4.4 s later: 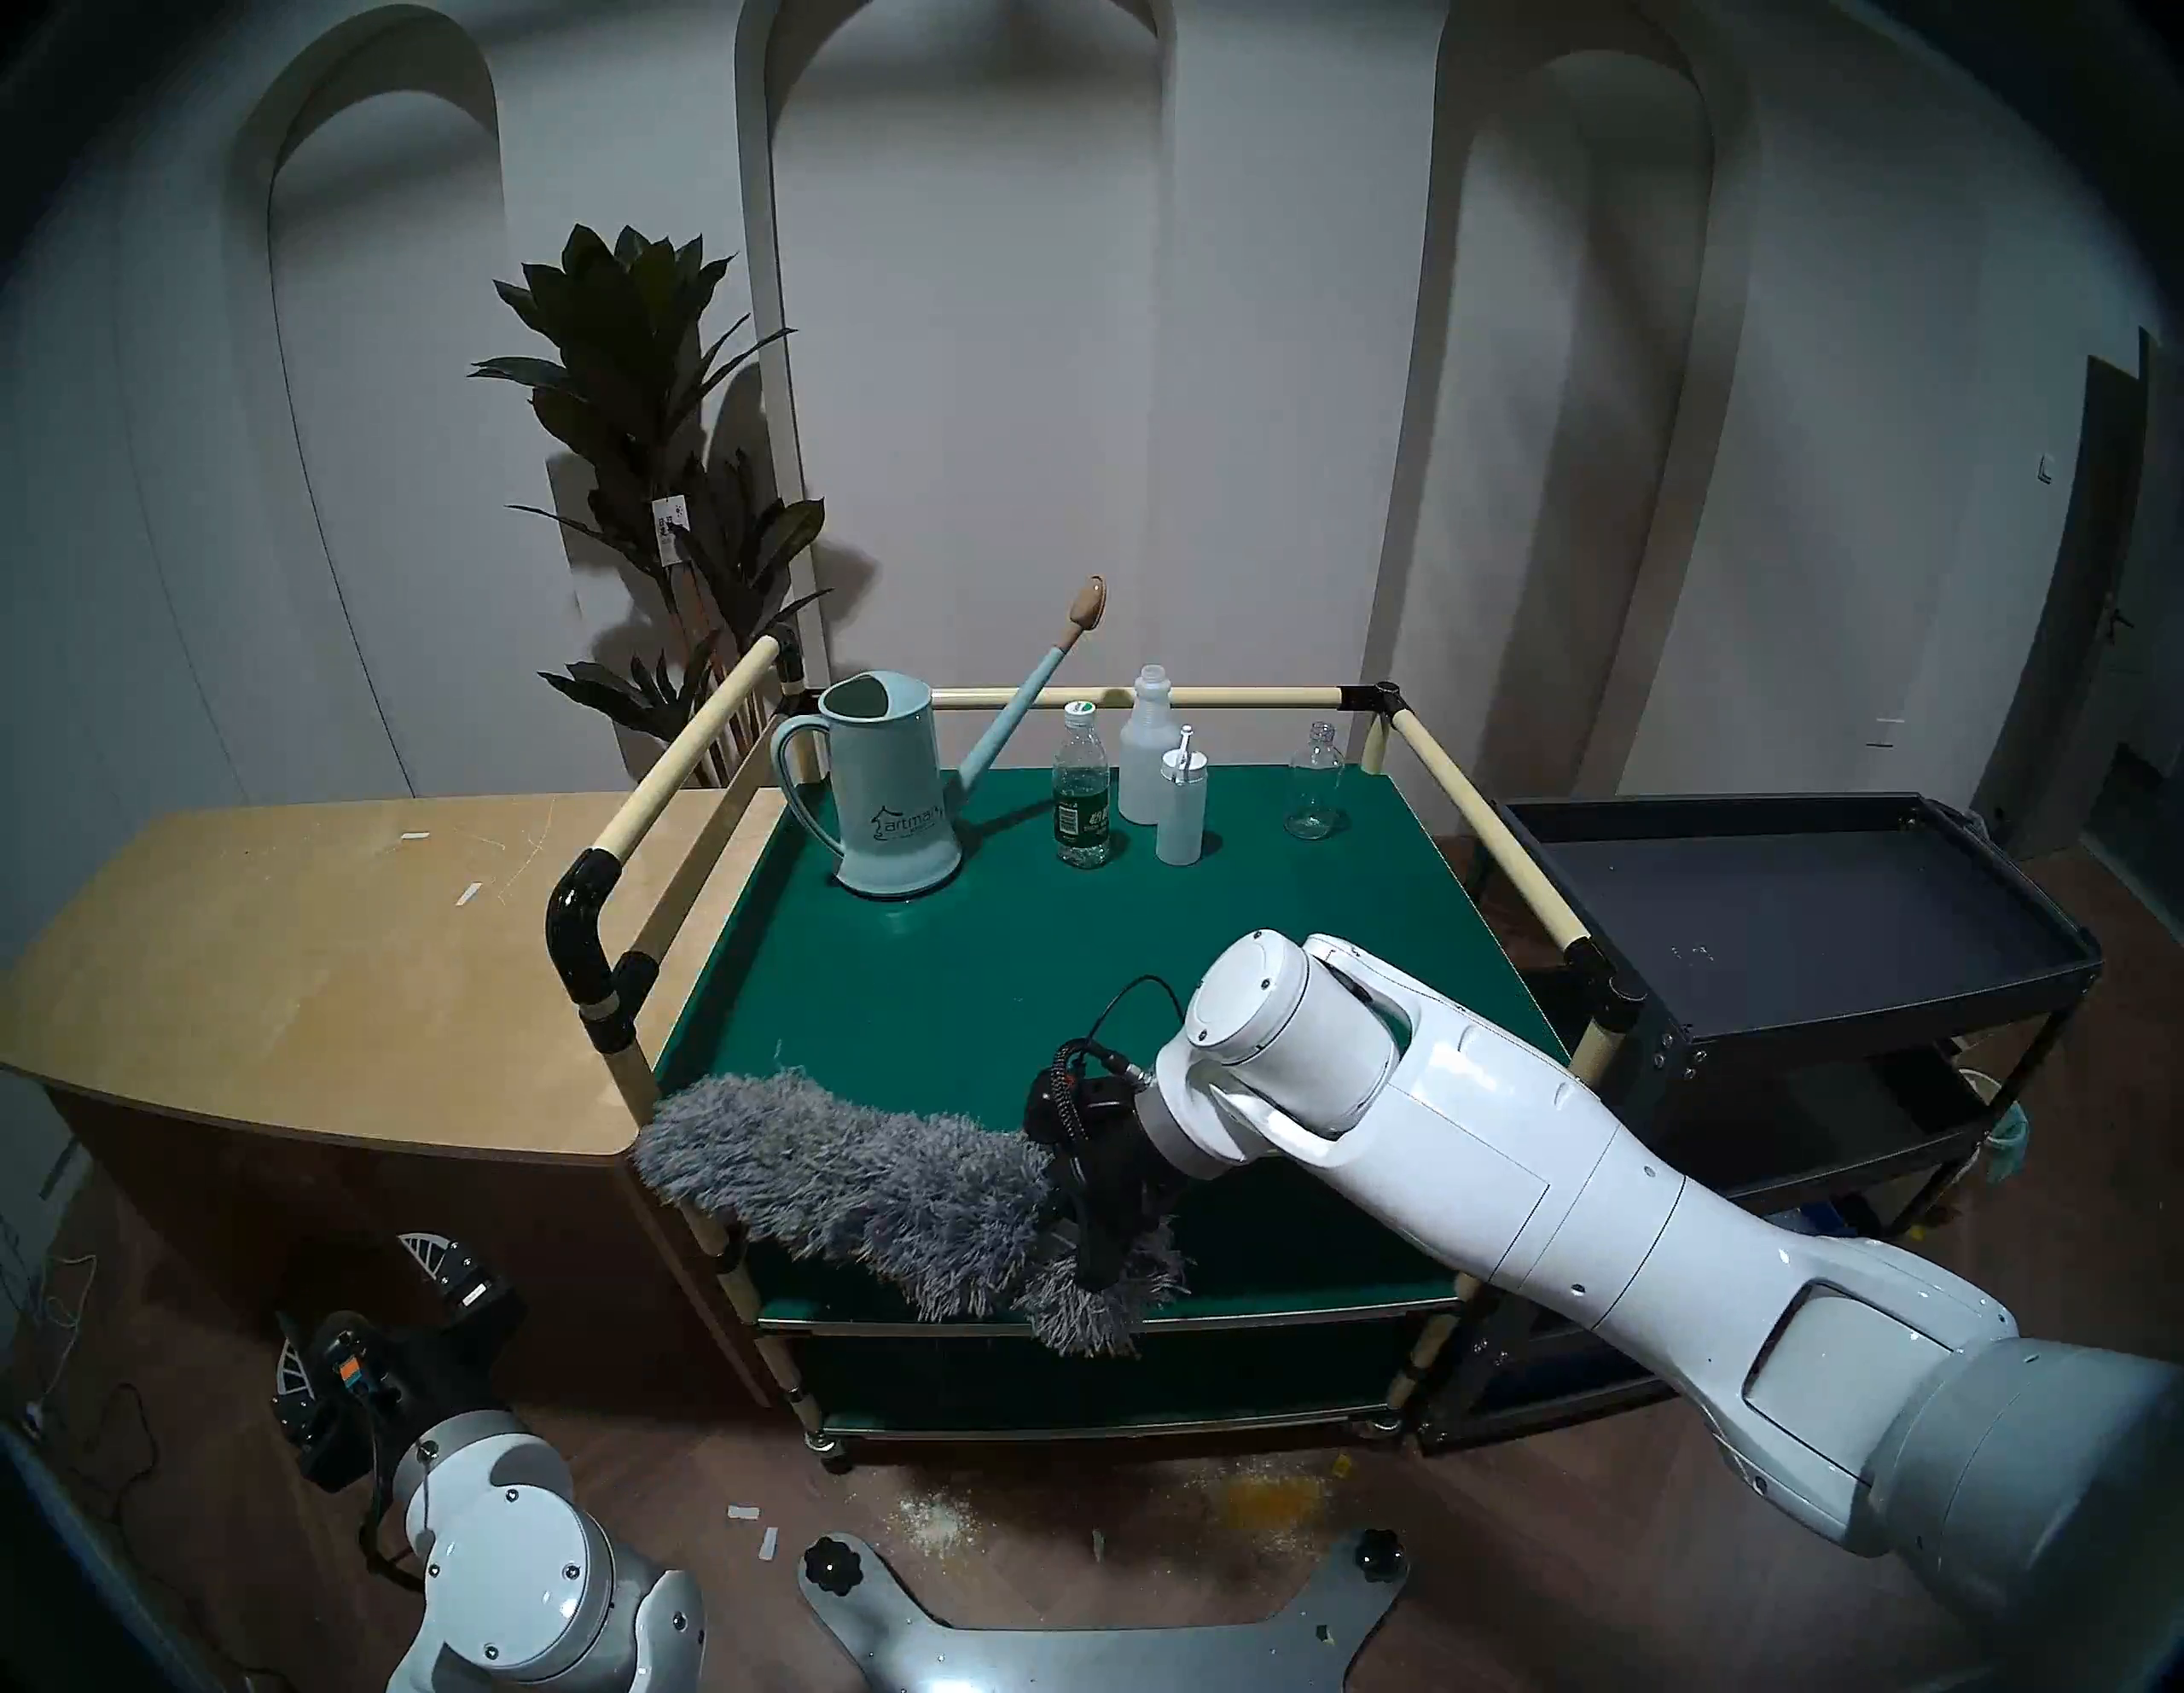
gray fluffy duster: (908, 1202) (874, 1161) (1126, 997) (1164, 993) (1201, 990) (1239, 987) (1121, 1009) (1003, 1032) (923, 1125) (928, 1144) (1071, 1056)
robot's left gripper: (291, 1337)/(384, 1256) (301, 1342)/(394, 1260) (380, 1238)/(496, 1170) (475, 1167)/(590, 1115) (446, 1156)/(560, 1102) (407, 1197)/(520, 1136) (369, 1241)/(479, 1174) (332, 1295)/(434, 1220) (318, 1328)/(413, 1248) (362, 1323)/(462, 1243) (428, 1253)/(539, 1183)
robot's right gripper: (1006, 1257)/(1005, 1263) (1001, 1213)/(1001, 1218) (1200, 1060)/(1198, 1063) (1370, 1000)/(1367, 1003) (1352, 1042)/(1349, 1045) (1269, 1045)/(1266, 1047) (1167, 1043)/(1164, 1046) (1052, 1076)/(1049, 1079) (968, 1221)/(966, 1225) (997, 1210)/(995, 1214) (1116, 1089)/(1114, 1091)

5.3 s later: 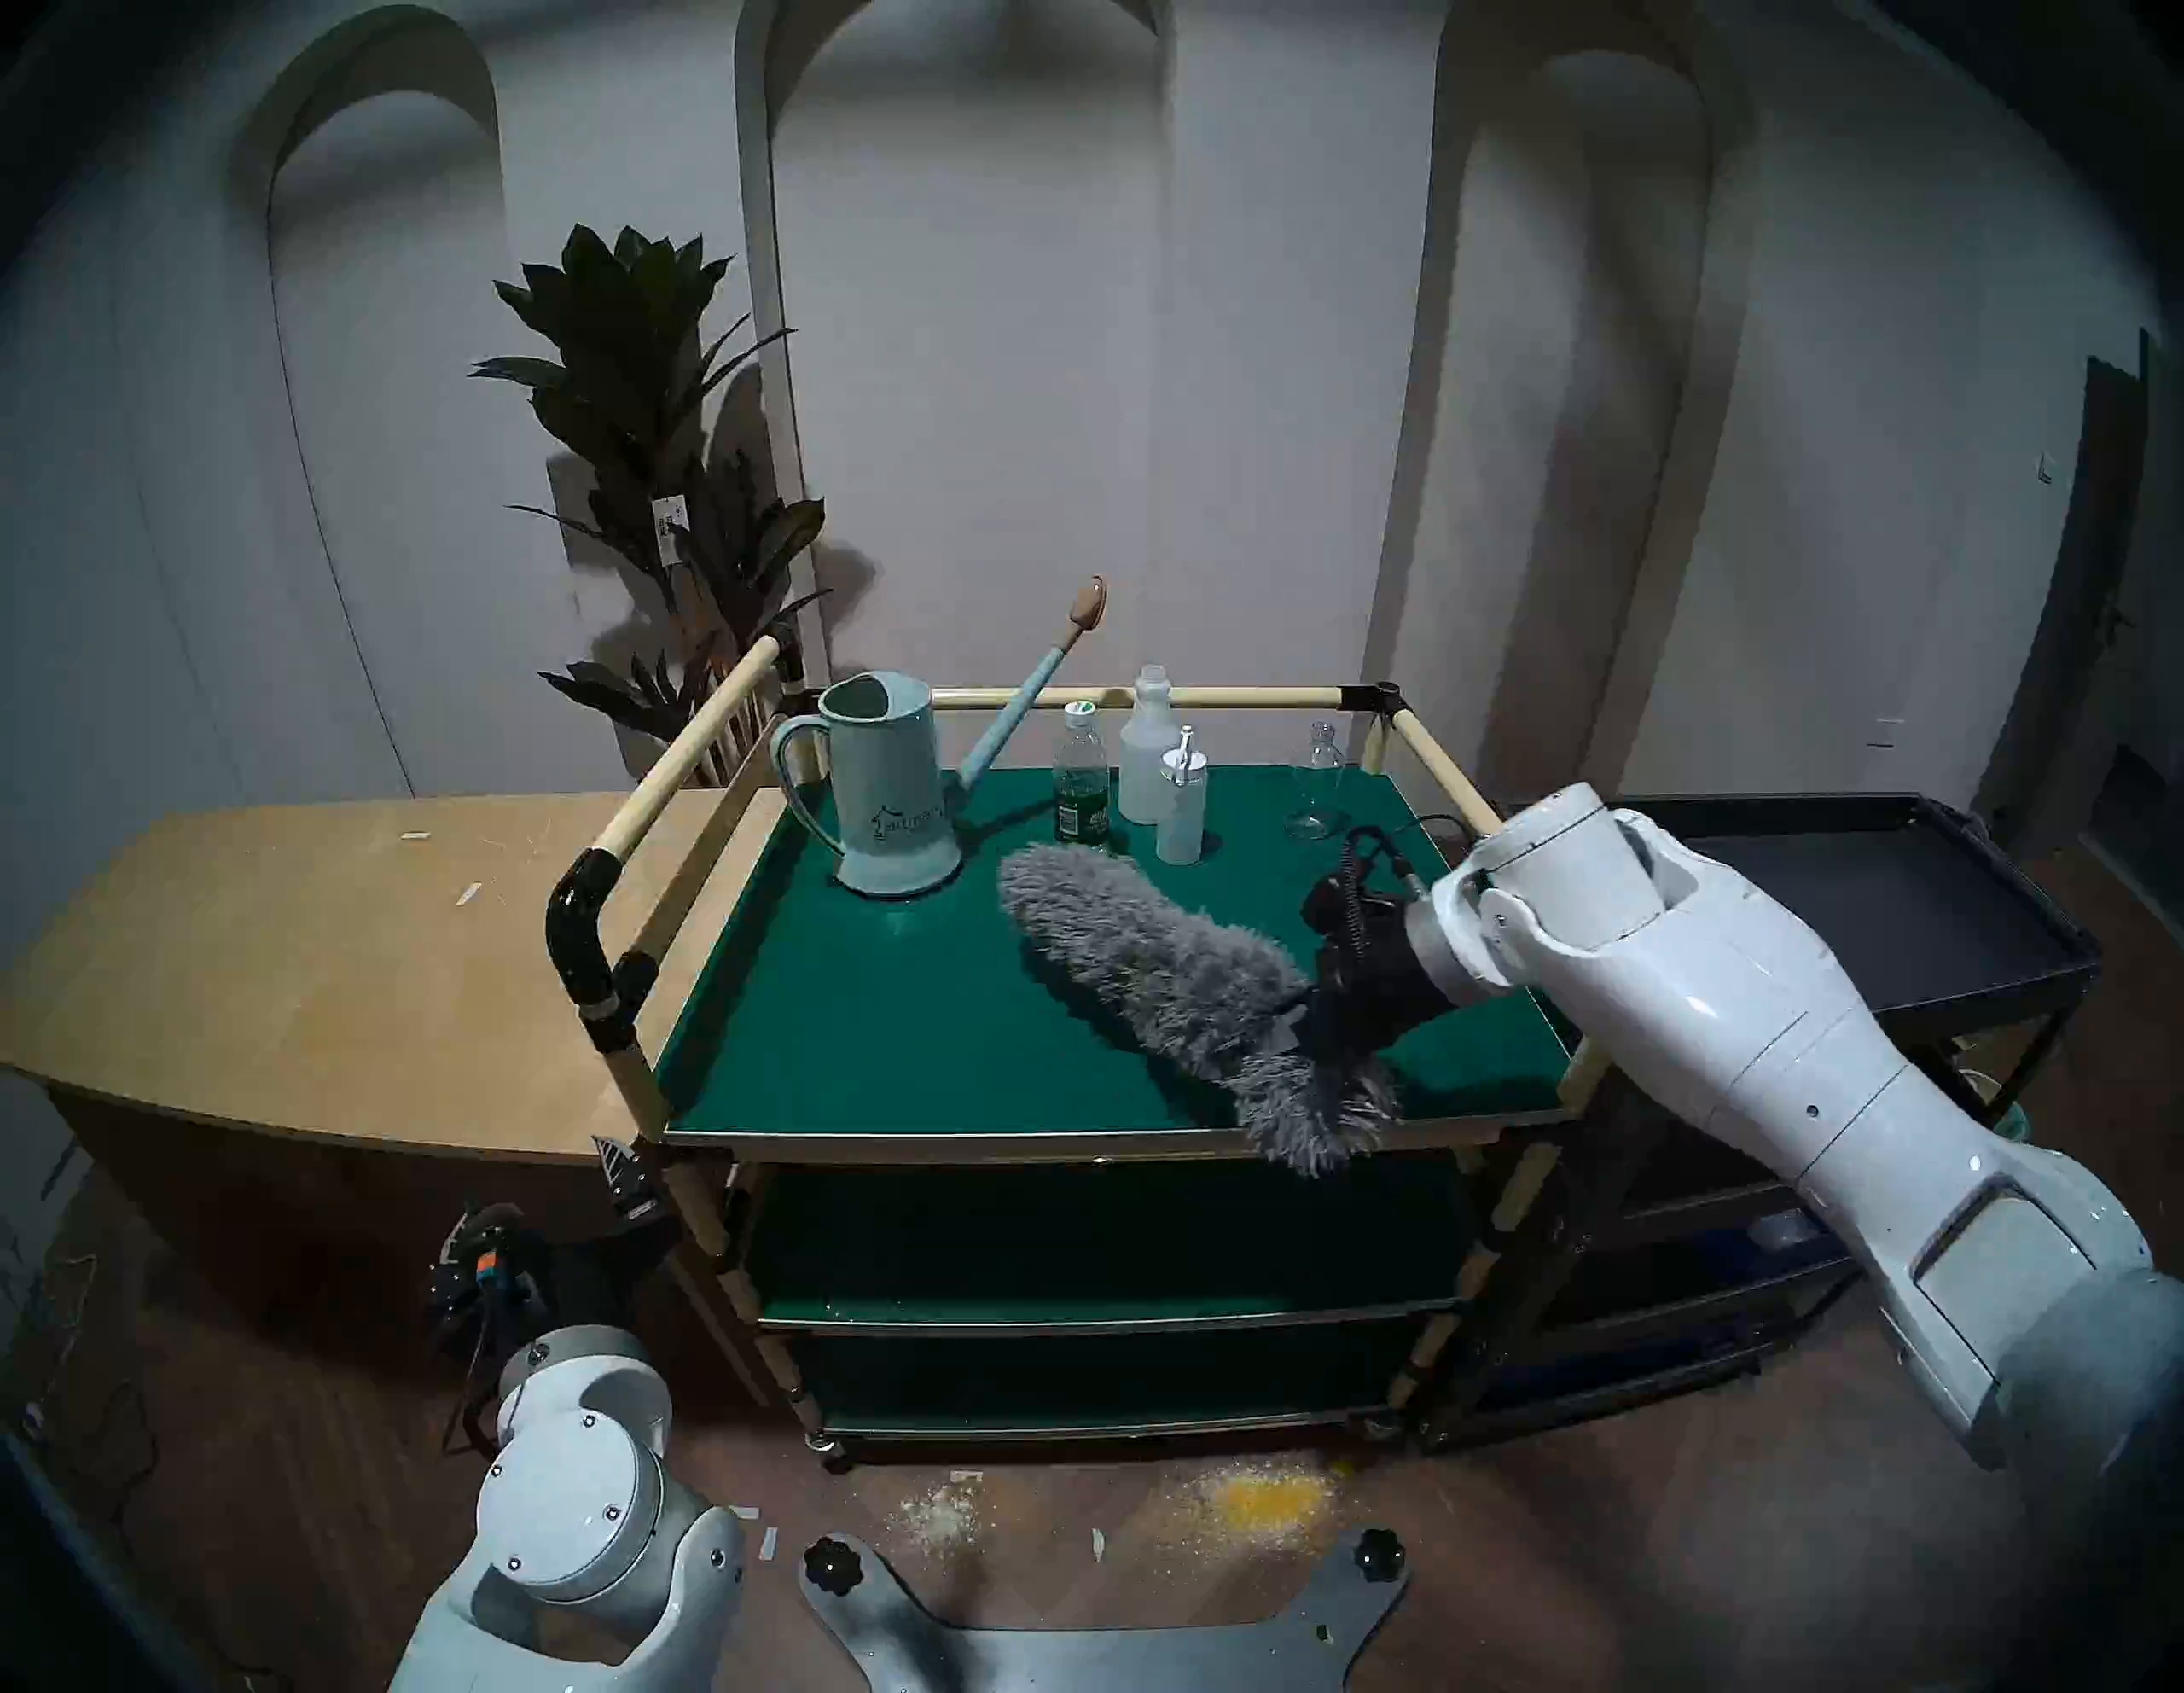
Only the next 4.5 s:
gray fluffy duster: (1198, 993) (1368, 987) (1282, 1013) (1195, 1039) (1058, 1145) (920, 1275) (899, 1281) (1037, 1065) (1274, 857) (1496, 765)
robot's left gripper: (478, 1206)/(592, 1146) (478, 1151)/(593, 1099) (465, 1144)/(581, 1092) (380, 1209)/(494, 1144) (312, 1295)/(413, 1218) (300, 1350)/(389, 1269) (283, 1356)/(365, 1272) (227, 1289)/(301, 1207) (296, 1154)/(414, 1078) (360, 972)/(500, 920)
robot's right gripper: (1247, 1051)/(1245, 1053) (1394, 1038)/(1390, 1039) (1380, 1078)/(1377, 1080) (1236, 1102)/(1233, 1105) (1099, 1200)/(1096, 1204) (994, 1356)/(993, 1361) (975, 1393)/(973, 1398) (1112, 1140)/(1110, 1143) (1326, 919)/(1323, 921) (1535, 815)/(1532, 817)

